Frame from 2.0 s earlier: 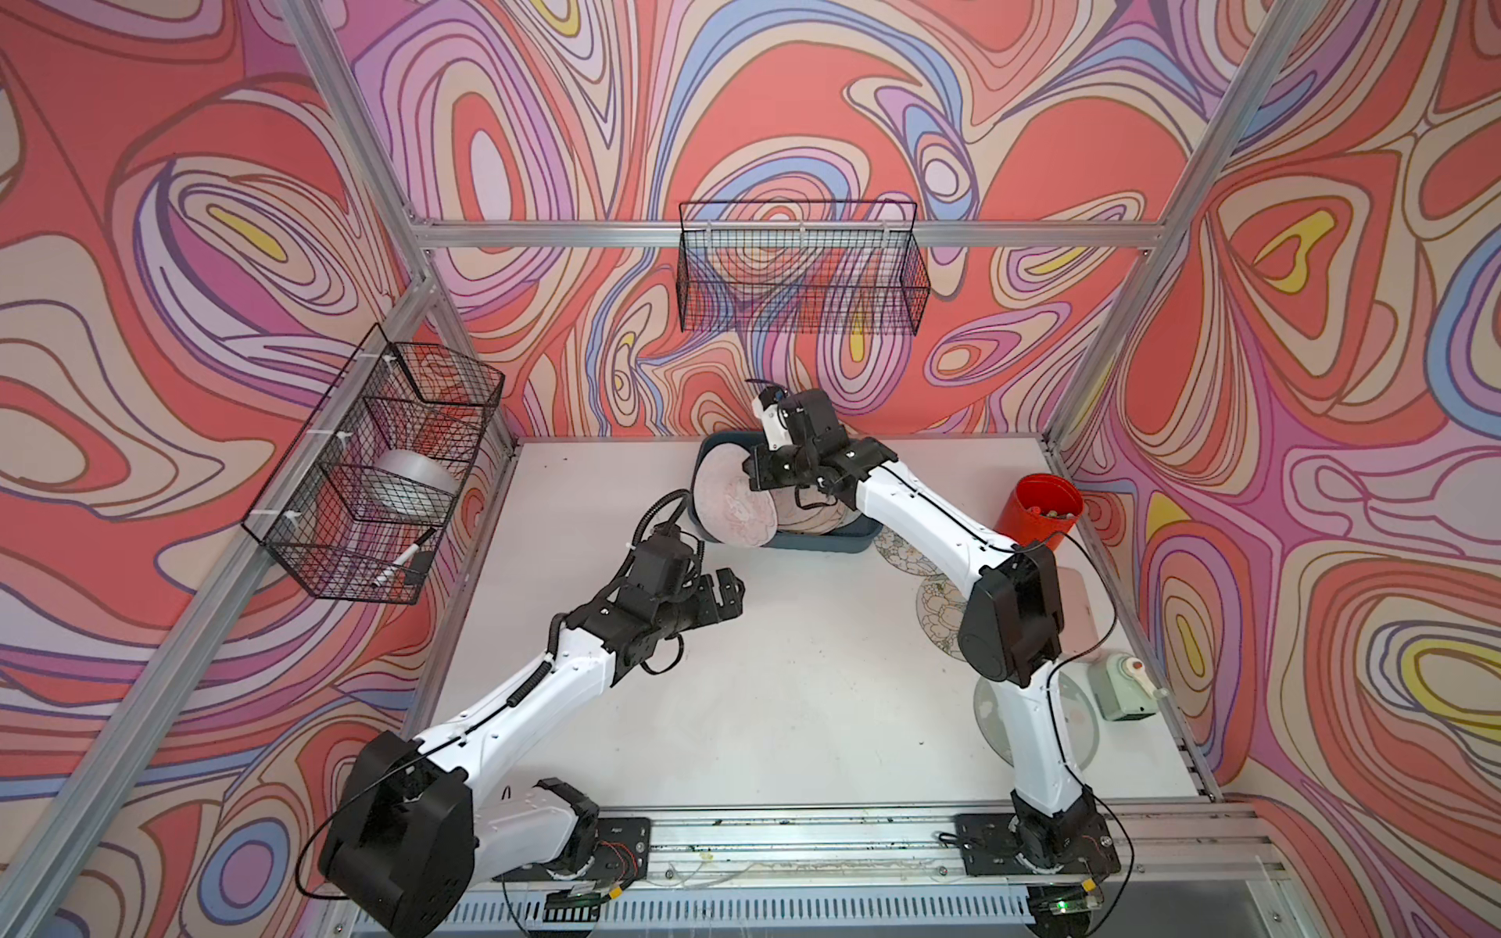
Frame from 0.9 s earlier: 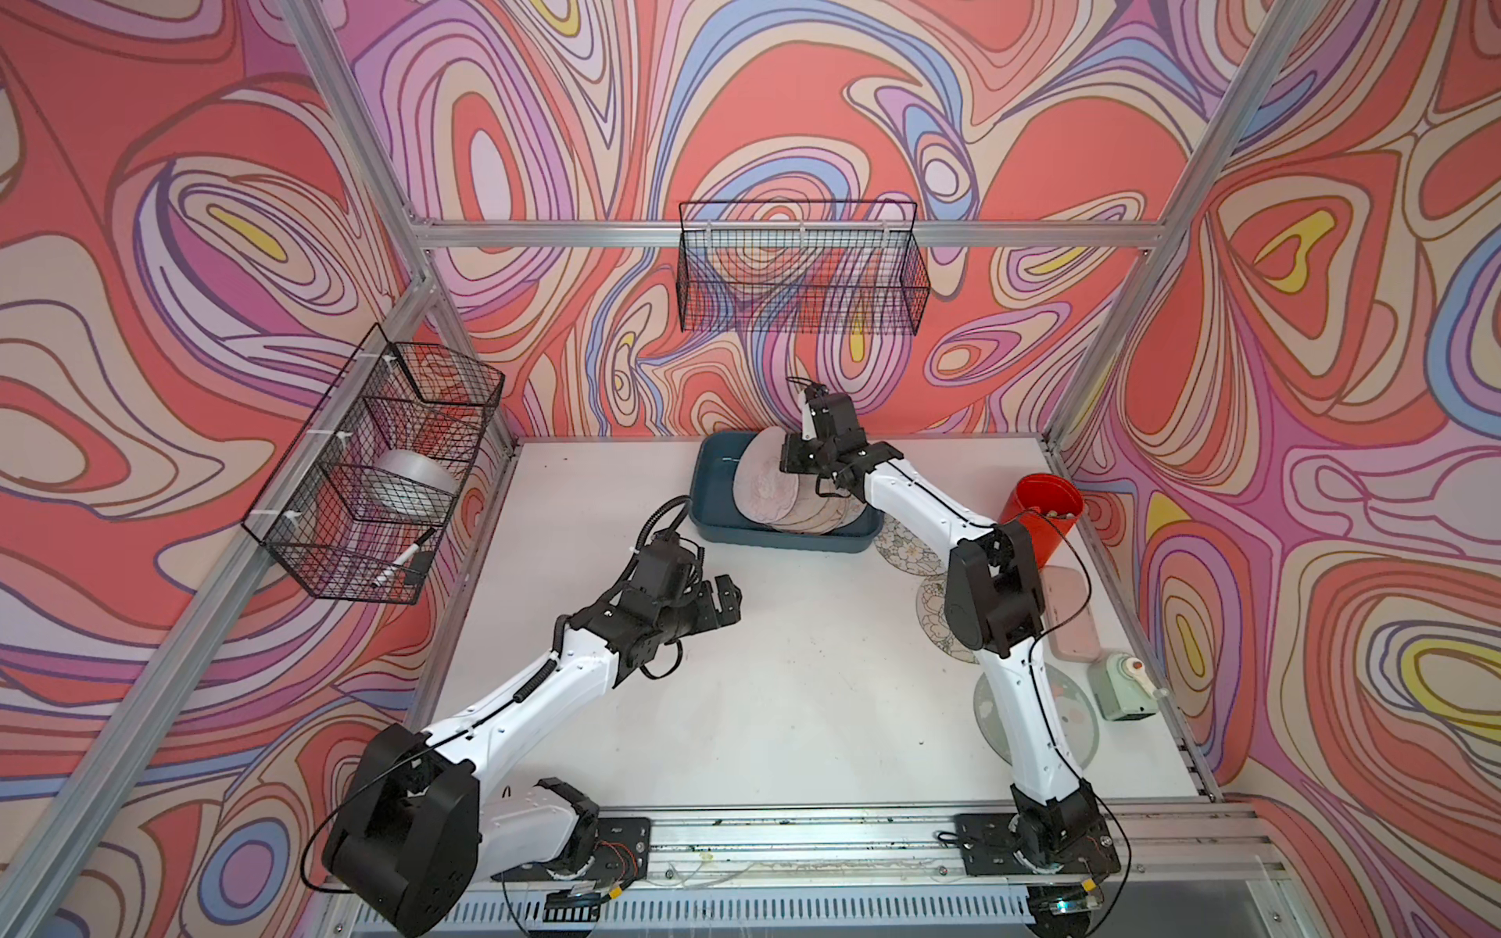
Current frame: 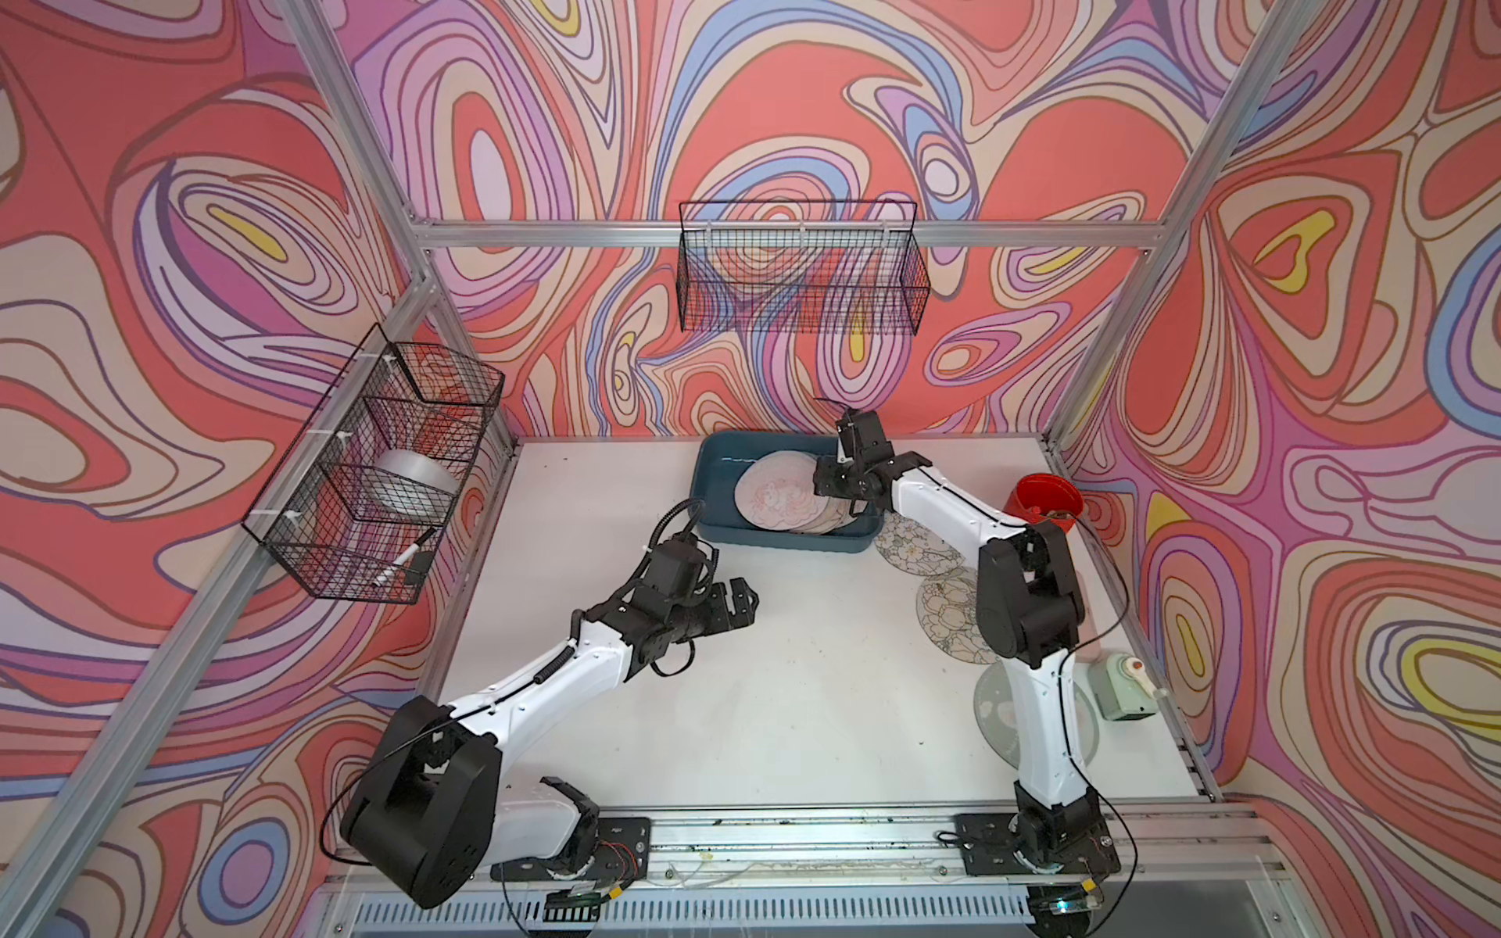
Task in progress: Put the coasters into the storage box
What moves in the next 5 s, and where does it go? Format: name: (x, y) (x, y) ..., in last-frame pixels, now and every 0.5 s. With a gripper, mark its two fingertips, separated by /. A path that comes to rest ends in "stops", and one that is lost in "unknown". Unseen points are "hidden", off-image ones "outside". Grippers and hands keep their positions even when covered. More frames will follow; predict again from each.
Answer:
grey patterned coaster: (919, 535) (919, 535) (919, 535) (919, 535) (919, 535) (918, 533) (915, 531) (911, 534) (915, 539) (924, 533) (903, 507)
robot's left gripper: (705, 612)/(757, 600) (732, 598)/(784, 591) (755, 590)/(810, 591) (756, 595)/(810, 596) (752, 597)/(807, 598) (752, 596)/(807, 597) (752, 598)/(806, 600) (749, 595)/(805, 599) (749, 582)/(805, 594) (785, 564)/(841, 593) (837, 554)/(886, 596)
robot's right gripper: (816, 477)/(844, 480) (866, 468)/(897, 474) (924, 505)/(958, 518) (934, 533)/(968, 549) (934, 533)/(971, 552) (933, 529)/(964, 544) (939, 533)/(956, 540) (941, 534)/(943, 535) (941, 528)/(942, 529) (930, 501)/(932, 501) (913, 493)/(914, 494)

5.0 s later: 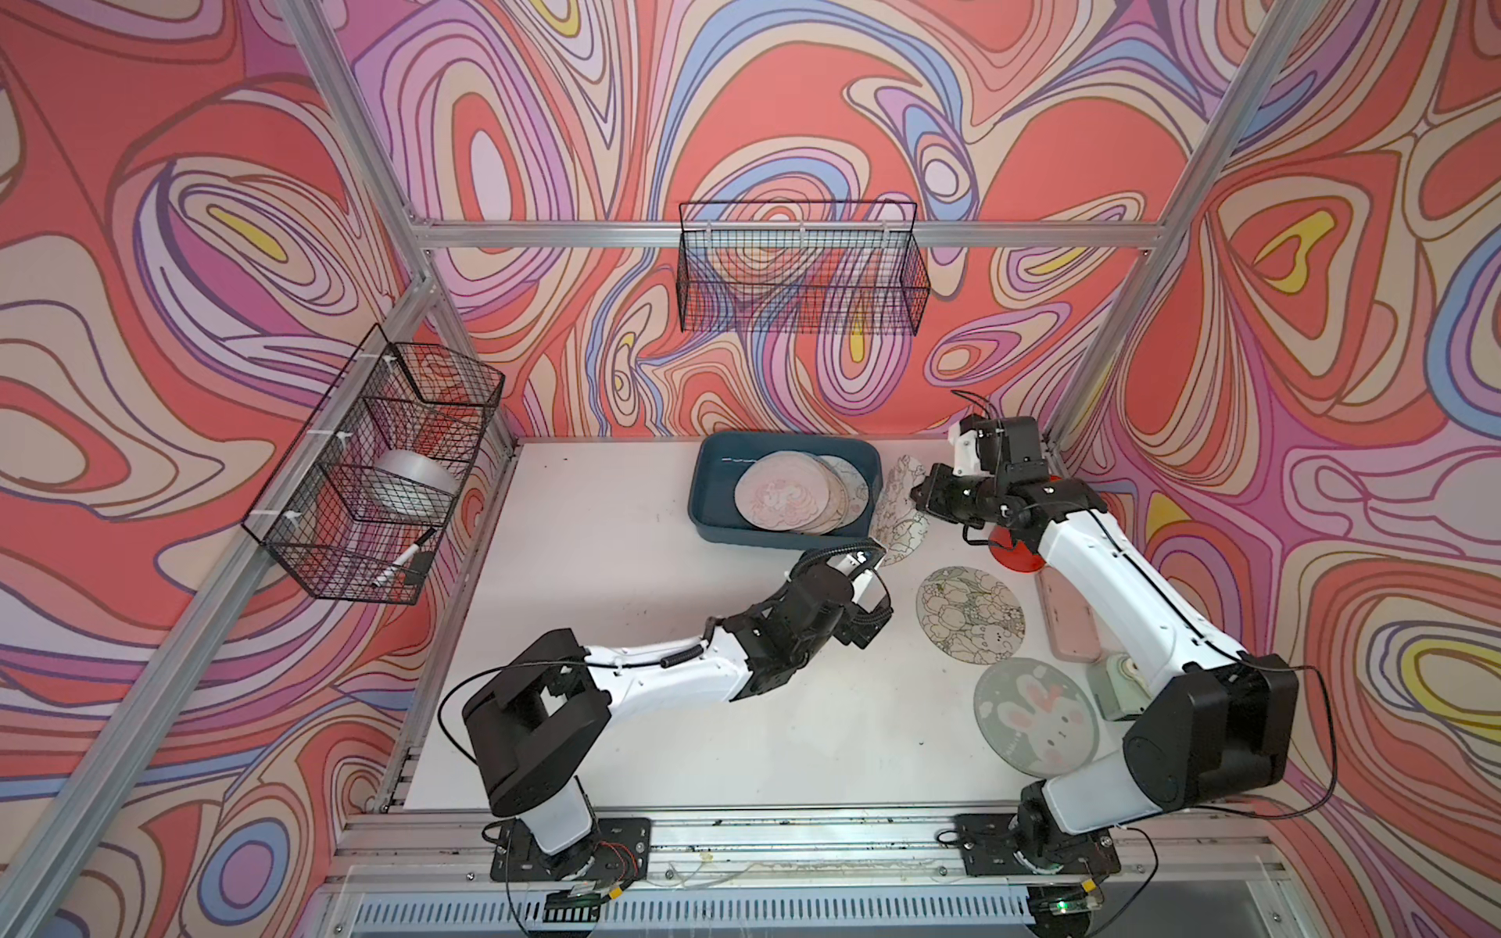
grey patterned coaster: (903, 507) (894, 505) (886, 505) (886, 507) (854, 521) (825, 484) (796, 475) (787, 485) stops
robot's left gripper: (837, 554)/(886, 596) (865, 552)/(897, 582) (883, 547)/(890, 554) (866, 544)/(868, 545) (816, 512)/(817, 513) (802, 469)/(803, 469) (755, 446)/(757, 446) (769, 494)/(770, 494) (770, 499)/(799, 509) (764, 494)/(814, 510) (787, 517)/(838, 532)
robot's right gripper: (913, 493)/(914, 494) (902, 499)/(903, 499) (896, 497)/(898, 498) (903, 501)/(908, 503) (914, 501)/(938, 508) (914, 512)/(939, 518) (912, 518)/(936, 525) (908, 524)/(932, 530) (906, 529)/(931, 535) (915, 544)/(941, 551) (920, 567)/(954, 577)

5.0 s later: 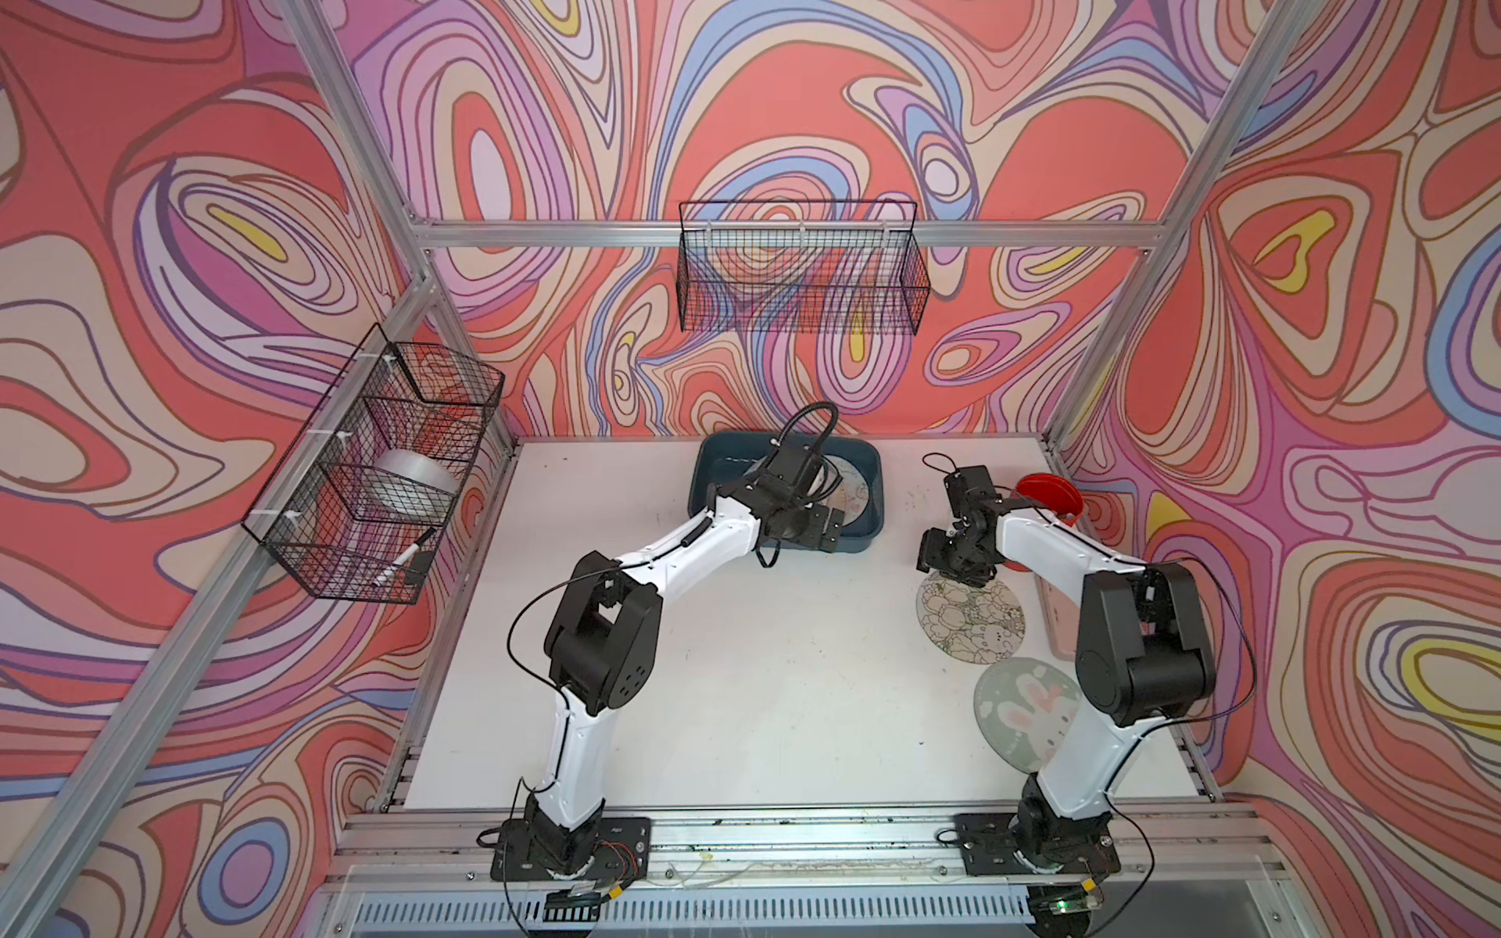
beige floral coaster: (969, 614) (969, 614) (969, 614) (969, 614) (969, 614) (969, 614) (969, 614) (967, 613) (936, 597) (883, 564) (874, 546)
robot's left gripper: (787, 517)/(838, 532) (801, 536)/(853, 553) (799, 535)/(851, 552) (796, 541)/(848, 558) (795, 538)/(847, 555) (794, 540)/(847, 557) (794, 540)/(847, 557) (795, 541)/(847, 558) (809, 553)/(859, 576) (845, 552)/(895, 587) (839, 541)/(884, 567)
robot's right gripper: (920, 567)/(954, 577) (917, 585)/(951, 596) (918, 586)/(952, 596) (923, 589)/(952, 596) (924, 590)/(949, 596) (919, 590)/(952, 596) (916, 589)/(951, 596) (934, 591)/(935, 592) (904, 576)/(905, 577) (884, 525)/(885, 526) (881, 514)/(882, 514)

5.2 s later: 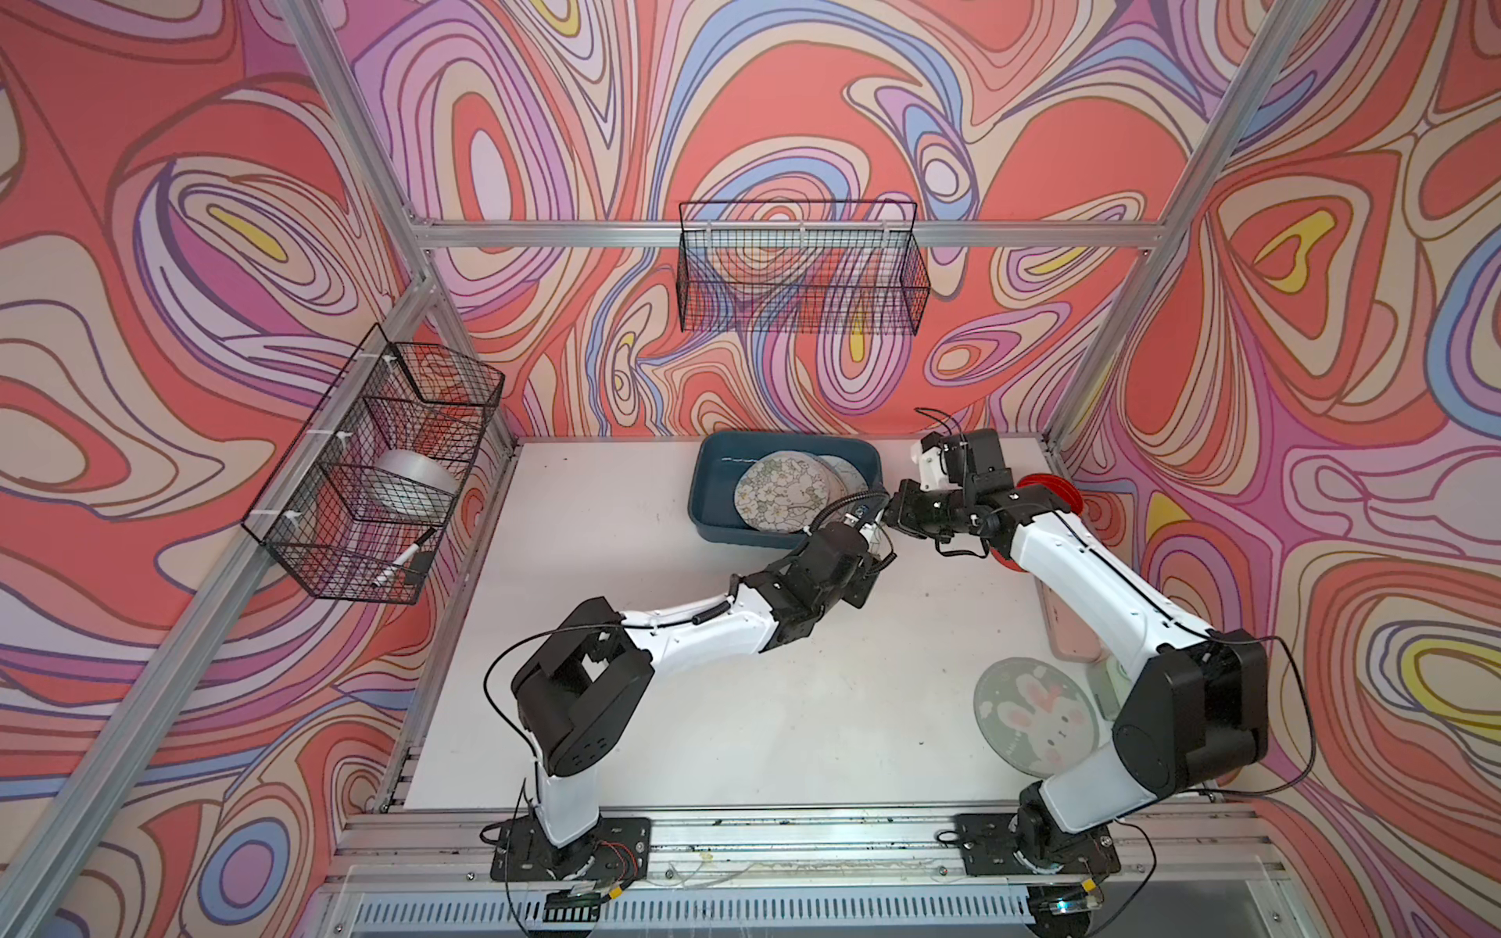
beige floral coaster: (875, 542) (875, 536) (864, 514) (850, 488) (841, 481) (810, 490) (797, 492) stops
robot's left gripper: (850, 542)/(879, 559) (868, 550)/(869, 551) (863, 538)/(865, 539) (847, 488)/(848, 488) (838, 480)/(840, 480) (800, 488)/(801, 488) (753, 500)/(788, 504) (739, 500)/(790, 508) (788, 531)/(840, 551) (795, 539)/(847, 558) (797, 546)/(848, 565)
robot's right gripper: (878, 513)/(880, 514) (879, 516)/(881, 516) (909, 520)/(948, 531) (935, 532)/(980, 546) (929, 535)/(973, 549) (921, 542)/(964, 555) (926, 561)/(972, 573) (935, 587)/(982, 599) (949, 650)/(998, 665) (960, 685)/(1007, 709) (966, 692)/(1008, 718)

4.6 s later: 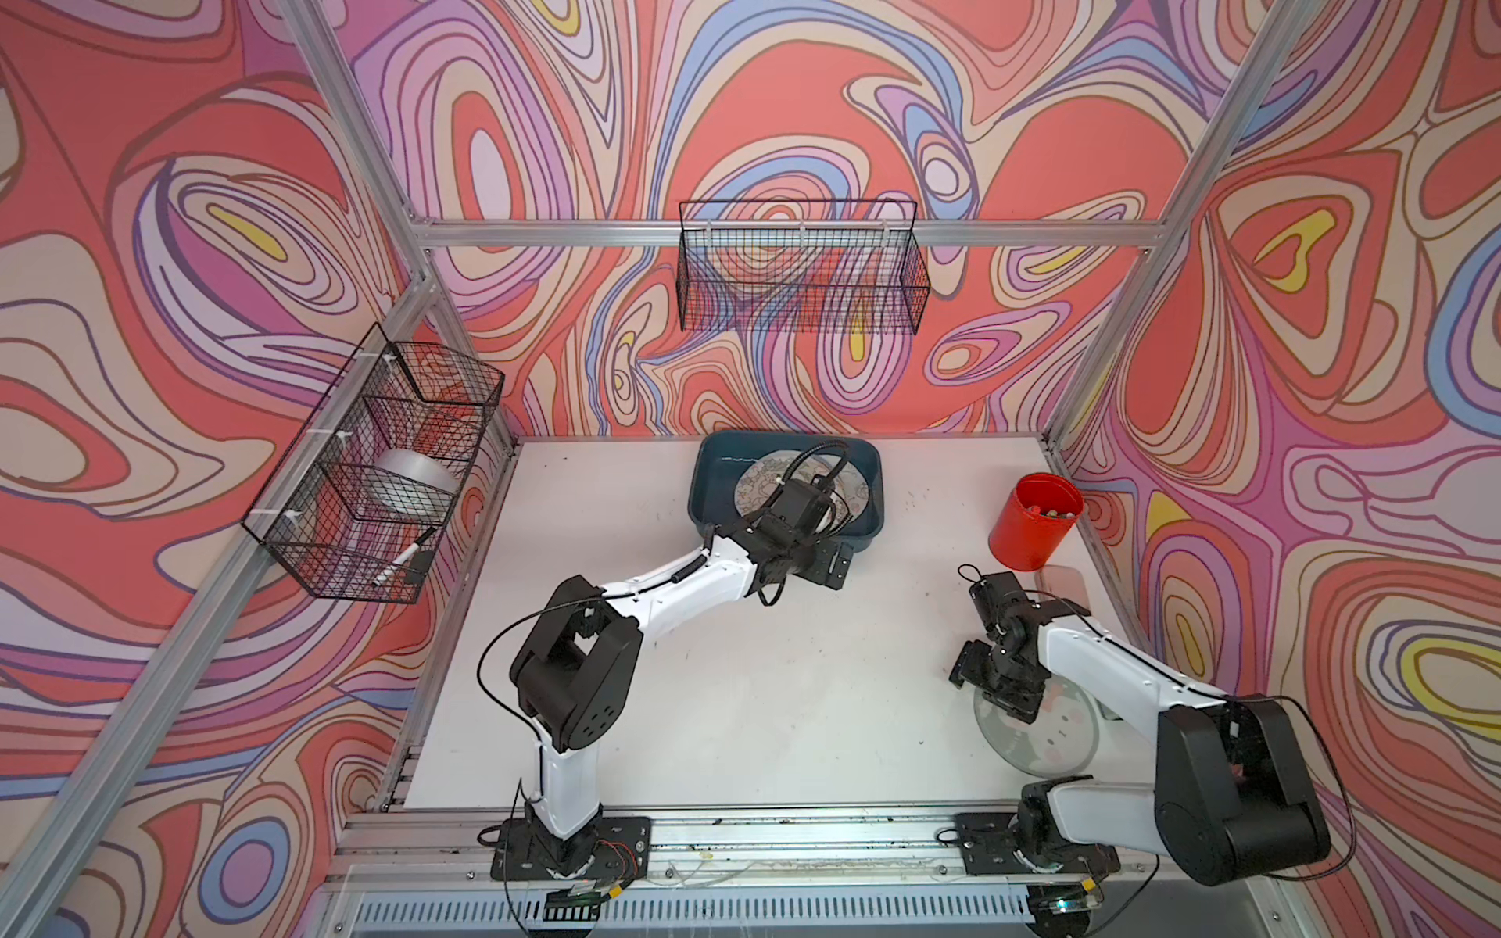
robot's left gripper: (796, 542)/(848, 562) (797, 546)/(848, 565) (799, 544)/(850, 564) (798, 546)/(849, 565) (797, 549)/(848, 568) (796, 552)/(846, 571) (793, 552)/(844, 572) (791, 553)/(842, 573) (790, 552)/(842, 573) (791, 553)/(842, 574) (815, 578)/(863, 607)
robot's right gripper: (962, 687)/(1008, 713) (973, 696)/(1005, 715) (987, 702)/(988, 702) (984, 696)/(990, 700) (993, 659)/(1029, 684) (992, 674)/(1029, 699) (990, 672)/(1014, 689) (994, 677)/(995, 678) (991, 675)/(992, 676) (973, 688)/(983, 695) (967, 665)/(1006, 687)

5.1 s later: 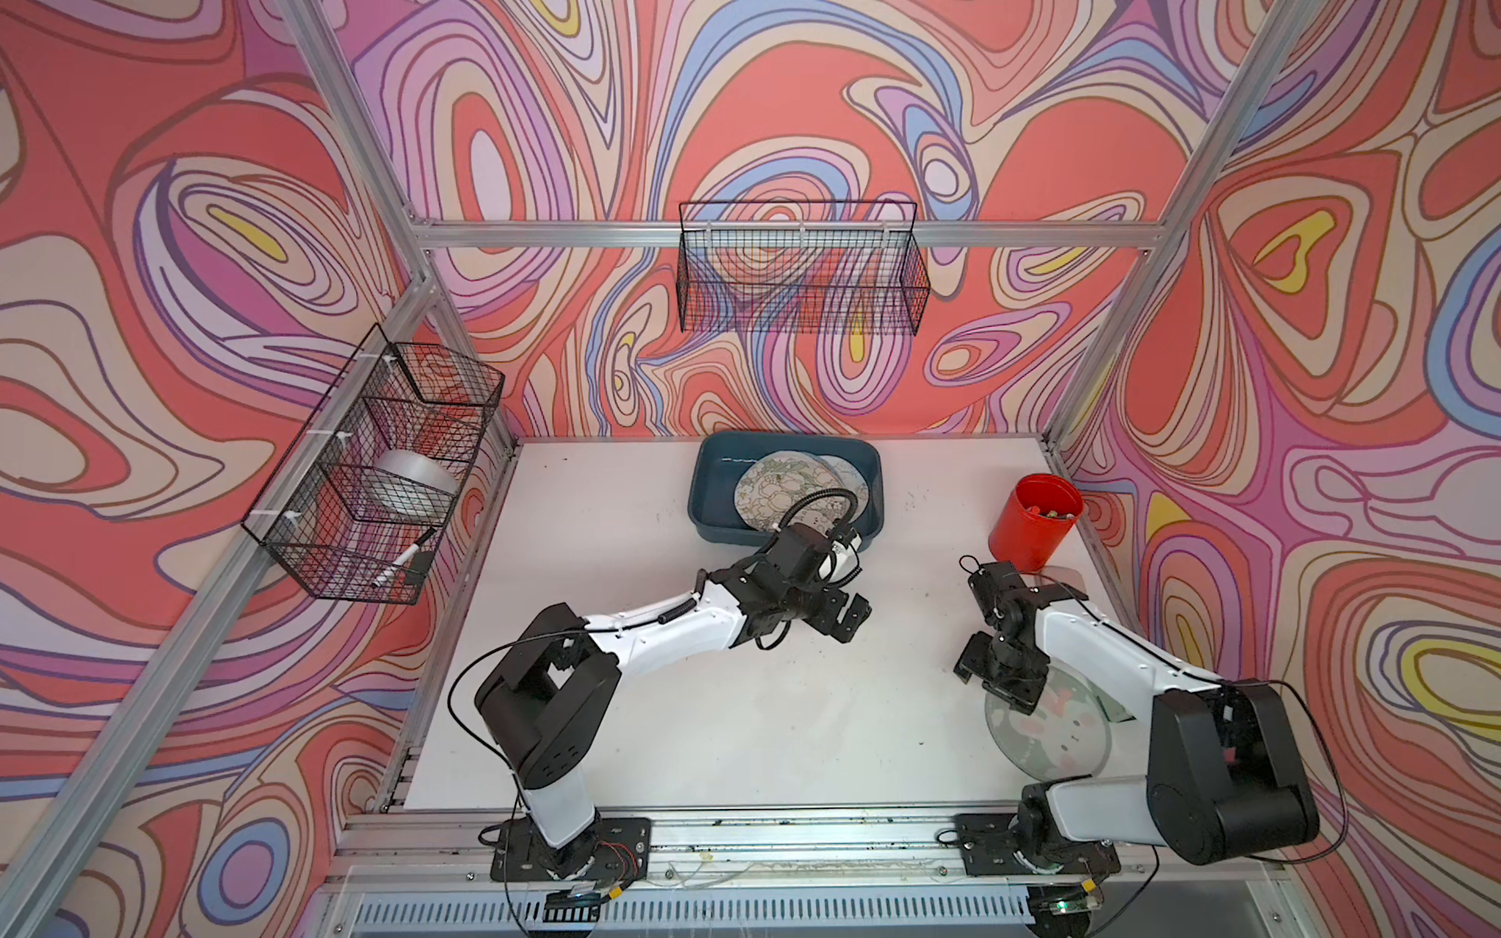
robot's left gripper: (821, 581)/(868, 612) (824, 582)/(871, 613) (831, 588)/(875, 624) (885, 628)/(919, 681) (969, 669)/(993, 734) (990, 683)/(1012, 748) (992, 686)/(1016, 747) (997, 706)/(1013, 744) (993, 705)/(994, 706) (963, 681)/(980, 715) (968, 689)/(997, 744)
robot's right gripper: (969, 682)/(1011, 706) (968, 698)/(1013, 729) (975, 682)/(1018, 710) (985, 594)/(1031, 620) (994, 538)/(1041, 564) (999, 524)/(1045, 549) (1000, 520)/(1047, 545) (998, 522)/(1044, 546) stops

